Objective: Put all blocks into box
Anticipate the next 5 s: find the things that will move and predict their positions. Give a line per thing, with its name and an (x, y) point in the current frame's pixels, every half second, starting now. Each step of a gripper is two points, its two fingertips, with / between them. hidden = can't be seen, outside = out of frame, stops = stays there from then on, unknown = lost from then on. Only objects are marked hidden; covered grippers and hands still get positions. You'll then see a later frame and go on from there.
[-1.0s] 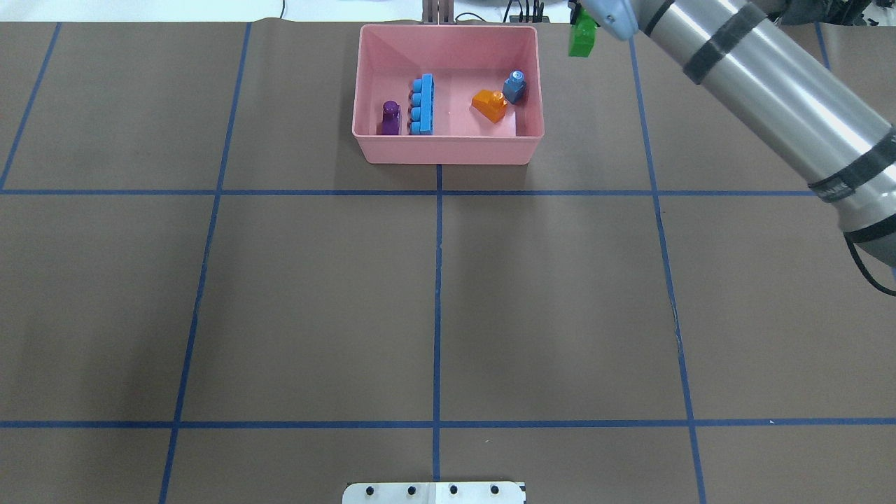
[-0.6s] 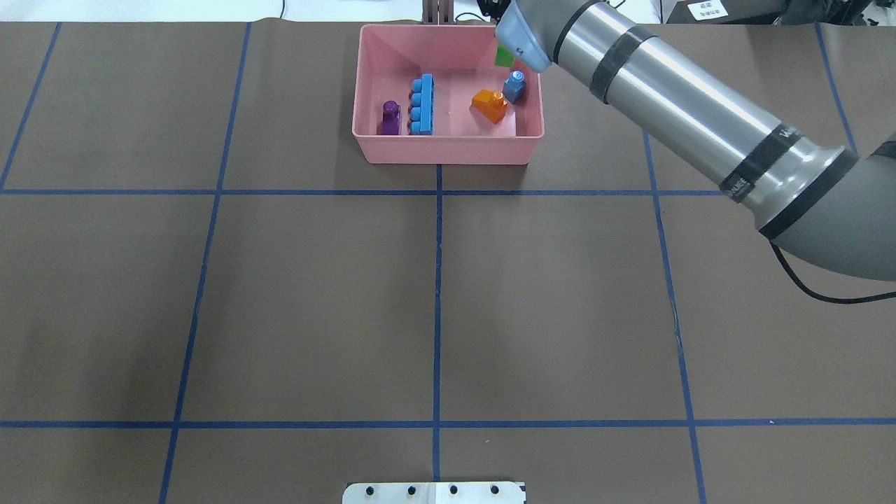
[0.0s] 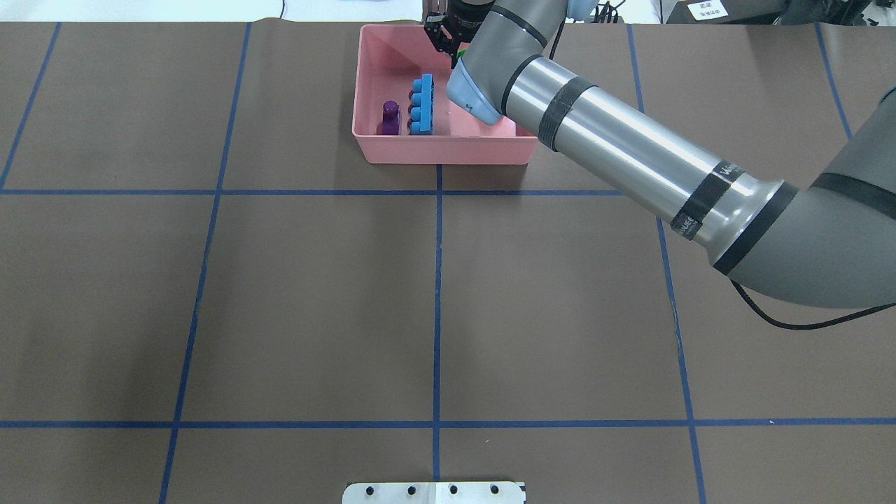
green block: (463, 64) (442, 112) stops
robot's right gripper: (450, 68)/(474, 72) (427, 67)/(477, 76) (453, 39)/(505, 47) (561, 12)/(617, 13) (728, 7)/(786, 5) (877, 87)/outside outside outside stops

